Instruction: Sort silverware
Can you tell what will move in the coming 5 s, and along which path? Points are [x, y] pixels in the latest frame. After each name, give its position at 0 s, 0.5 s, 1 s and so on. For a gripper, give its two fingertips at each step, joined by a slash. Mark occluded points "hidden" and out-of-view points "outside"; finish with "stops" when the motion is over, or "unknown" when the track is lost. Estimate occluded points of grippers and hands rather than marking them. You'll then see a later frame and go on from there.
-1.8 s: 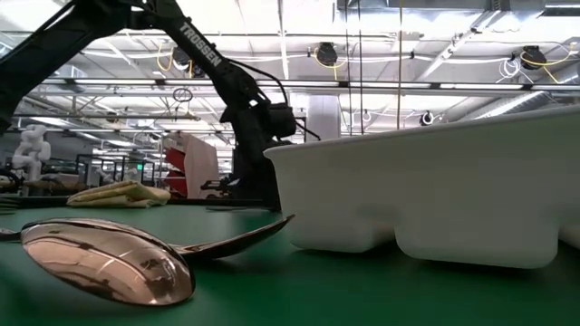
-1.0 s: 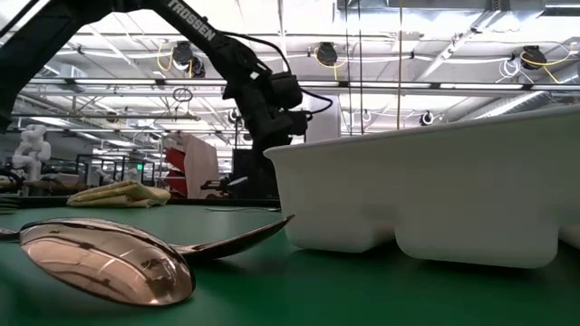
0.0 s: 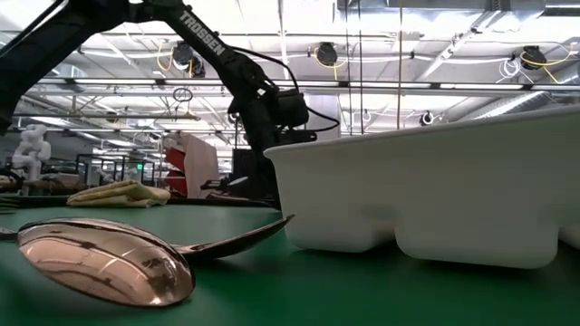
slim copper utensil: [259, 202] [355, 128] [452, 55] hidden hidden hidden hidden hidden hidden hidden hidden
robot's left gripper: [284, 212]/[284, 212] [311, 115]/[311, 114] [423, 42]/[423, 42] [517, 113]/[517, 113] [537, 143]/[540, 141] [556, 113]/outside outside outside outside outside outside
robot's right gripper: outside outside outside outside outside outside outside outside [112, 126]/[146, 152] [106, 236]/[149, 238] [190, 257]/[192, 257]

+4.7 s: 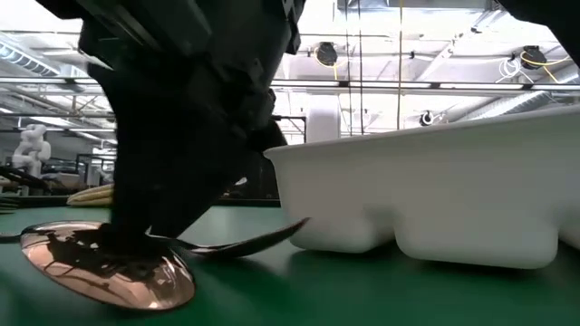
copper spoon: [185, 243] [177, 238] [169, 233] [169, 233] [182, 232] [237, 199] [321, 121] [388, 58] hidden hidden hidden
robot's right gripper: [155, 255]/[184, 251] [177, 237]/[178, 237] [131, 106]/[132, 106] [113, 125]/[148, 144] [152, 225]/[182, 223] [185, 242]/[186, 242] [158, 111]/[158, 111] [426, 81]/[426, 81] [564, 122]/[564, 122] outside outside

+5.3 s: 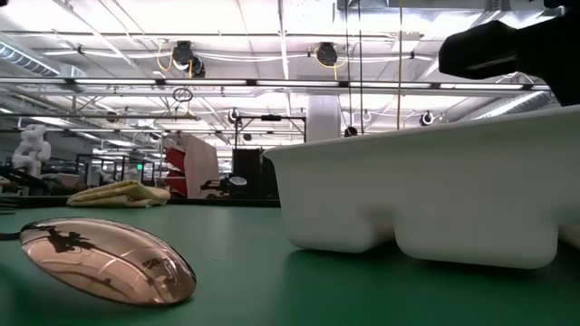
copper spoon: [96, 260] [96, 260] [96, 260] [96, 260] [96, 261] [101, 239] [131, 101] hidden hidden hidden hidden
robot's left gripper: outside outside outside [132, 107]/[65, 83] [103, 193]/[11, 182] [71, 278]/outside [71, 227]/[67, 226] outside outside outside outside
robot's right gripper: outside [519, 16]/[476, 36] outside outside outside outside outside outside outside outside outside

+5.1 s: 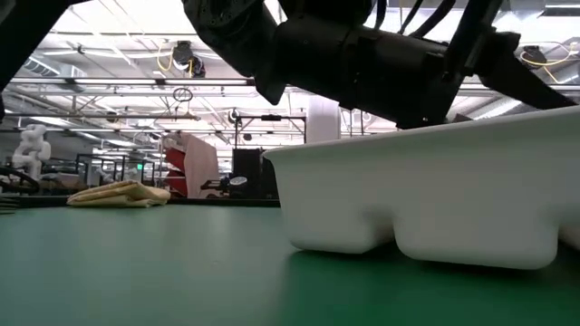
copper fork: [5, 206] [5, 206] [5, 206] [5, 206] [5, 206] [73, 176] [241, 104] [376, 45] hidden hidden hidden
robot's left gripper: outside [502, 12]/outside [105, 63]/[124, 51] outside outside outside [261, 38]/[262, 38] [422, 50]/[422, 50] [489, 149]/[489, 148] [472, 176]/[500, 141] outside

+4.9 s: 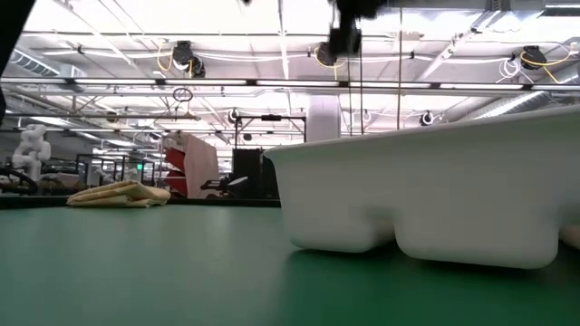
robot's left gripper: [455, 2]/outside outside outside outside outside [120, 5]/outside [165, 65]/[136, 46] [167, 68]/[139, 50] stops
robot's right gripper: outside outside outside outside outside [557, 5]/[537, 16] [529, 42]/[514, 47] stops

